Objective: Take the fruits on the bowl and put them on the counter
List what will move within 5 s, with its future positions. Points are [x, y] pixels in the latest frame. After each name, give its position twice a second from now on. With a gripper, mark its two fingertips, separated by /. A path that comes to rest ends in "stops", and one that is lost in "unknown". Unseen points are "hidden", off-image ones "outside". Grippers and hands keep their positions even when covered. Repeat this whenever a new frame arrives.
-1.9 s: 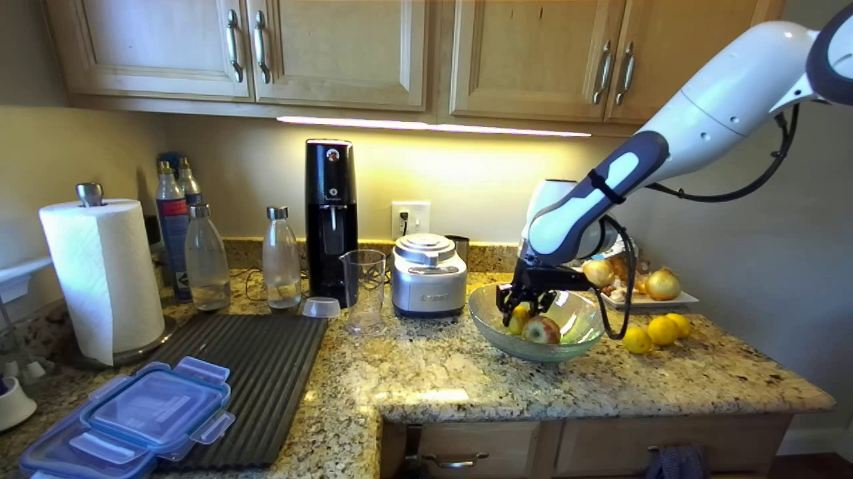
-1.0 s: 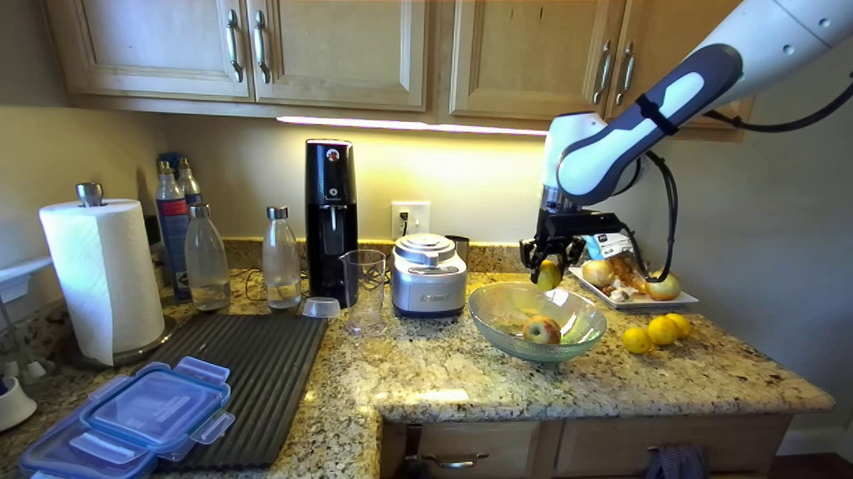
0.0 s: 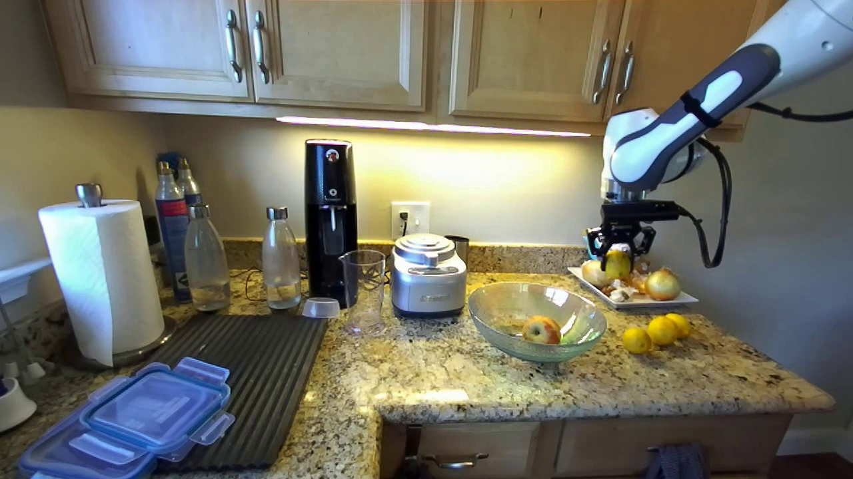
yellow lemon: [616, 265] [613, 284] [611, 303] [608, 313] stops
gripper: [629, 270]/[606, 270] [636, 304]/[613, 302] [629, 324]/[606, 321] [627, 311]/[592, 307] [624, 282]/[585, 280] [611, 261]/[571, 261] [580, 280]/[539, 277] [572, 309]/[532, 304] [565, 329]/[525, 325] [563, 335]/[523, 332] [561, 340]/[521, 336]

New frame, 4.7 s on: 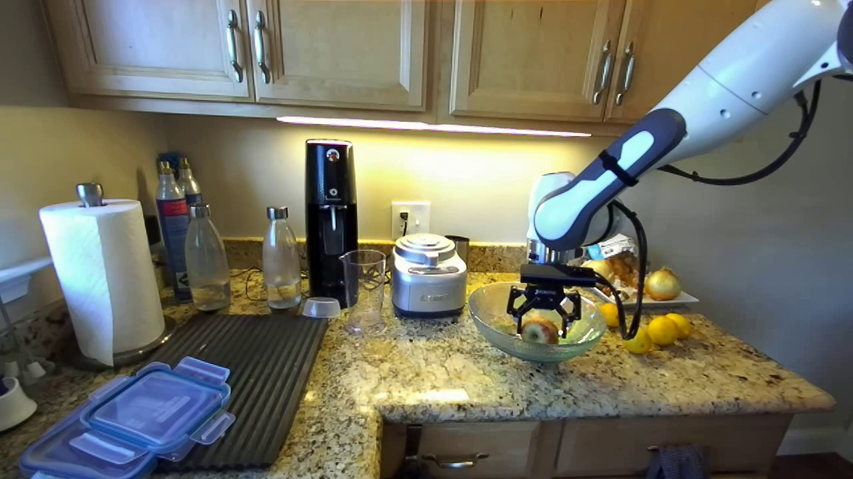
red-green apple: [540, 333] [540, 333] [540, 333] [538, 322] [539, 291] [560, 259] [598, 265] [623, 289] [615, 309] [604, 319] [599, 321]
gripper: [562, 336]/[522, 333] [561, 344]/[521, 340] [560, 345]/[523, 342] [558, 334]/[520, 330] [555, 299]/[519, 295] [578, 268]/[543, 264] [618, 271]/[582, 267] [644, 297]/[606, 292] [633, 321]/[597, 312] [619, 330]/[584, 320] [619, 330]/[583, 320]

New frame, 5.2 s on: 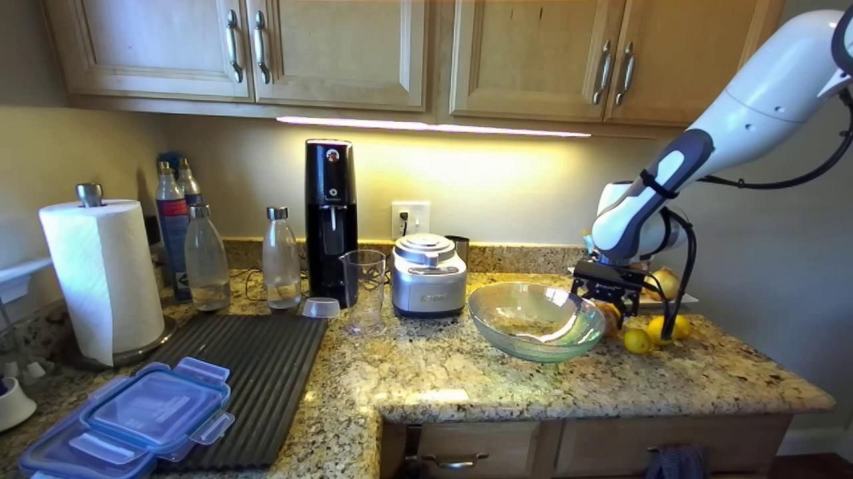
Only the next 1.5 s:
gripper: [619, 327]/[582, 317] [616, 316]/[579, 306] [615, 295]/[578, 286] [616, 270]/[576, 265]

